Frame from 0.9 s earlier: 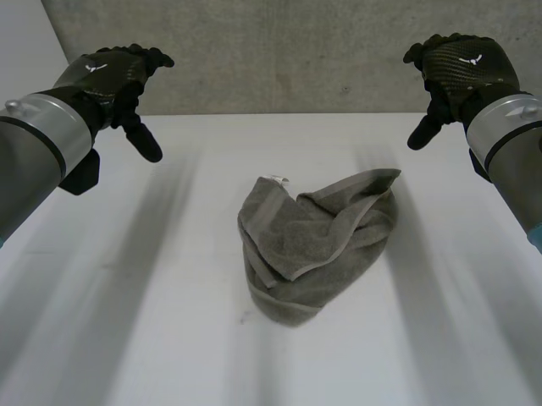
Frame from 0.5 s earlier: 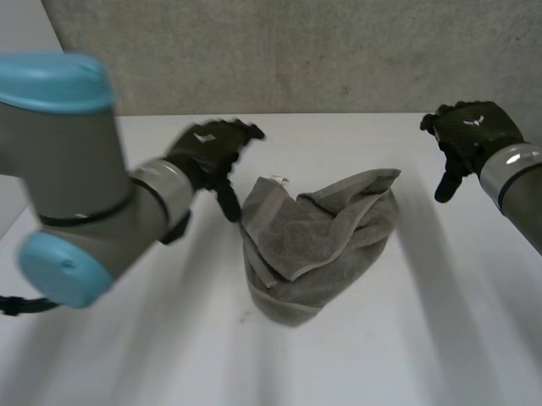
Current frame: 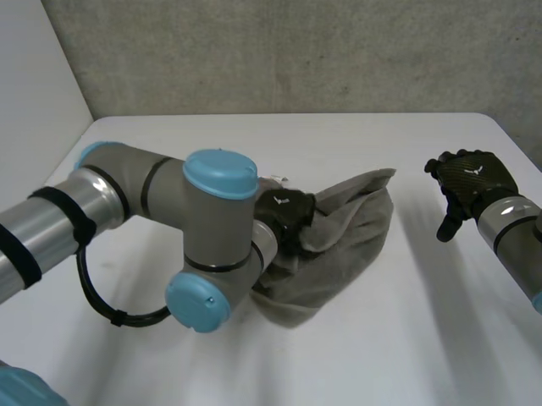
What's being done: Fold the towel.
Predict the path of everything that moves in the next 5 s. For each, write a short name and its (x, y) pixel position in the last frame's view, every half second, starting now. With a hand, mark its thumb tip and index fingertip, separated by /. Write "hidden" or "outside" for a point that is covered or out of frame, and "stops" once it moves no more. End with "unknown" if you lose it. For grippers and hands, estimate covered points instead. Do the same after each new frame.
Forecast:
gray towel: (314, 240) (278, 247) (252, 152) (269, 196) (286, 250) (285, 250) (276, 222) (258, 185) (245, 198) (233, 211) (231, 214)
left robot hand: (301, 251)/(309, 222) (240, 231)/(258, 201) (184, 109)/(202, 93) (172, 163)/(192, 145) (176, 241)/(196, 219) (172, 250)/(192, 228) (162, 209)/(179, 189) (152, 163)/(165, 145) (161, 215)/(173, 186) (169, 267)/(181, 228) (169, 311)/(180, 271)
right robot hand: (443, 237)/(427, 168) (344, 230)/(300, 171) (341, 137)/(315, 92) (342, 195)/(315, 148) (367, 280)/(336, 231) (377, 292)/(350, 253) (370, 233)/(350, 206) (369, 165)/(352, 143) (366, 203)/(349, 178) (362, 240)/(346, 212) (360, 247)/(345, 220)

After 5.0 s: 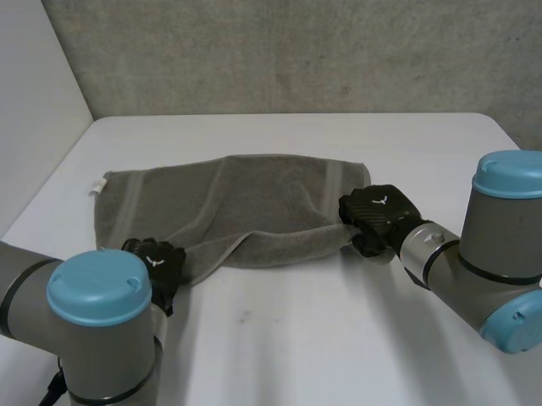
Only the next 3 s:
gray towel: (231, 214) (230, 215) (240, 220) (250, 225) (254, 103) (258, 162) (258, 205)
left robot hand: (169, 311)/(180, 271) (147, 286)/(150, 260) (136, 256)/(143, 234) (125, 226)/(137, 209) (106, 49)/(121, 35) (150, 193)/(164, 173) (151, 252)/(164, 228)
right robot hand: (360, 247)/(345, 220) (358, 250)/(343, 223) (374, 231)/(357, 207) (389, 211)/(370, 191) (435, 14)/(421, 2) (373, 203)/(349, 178) (400, 250)/(385, 203)

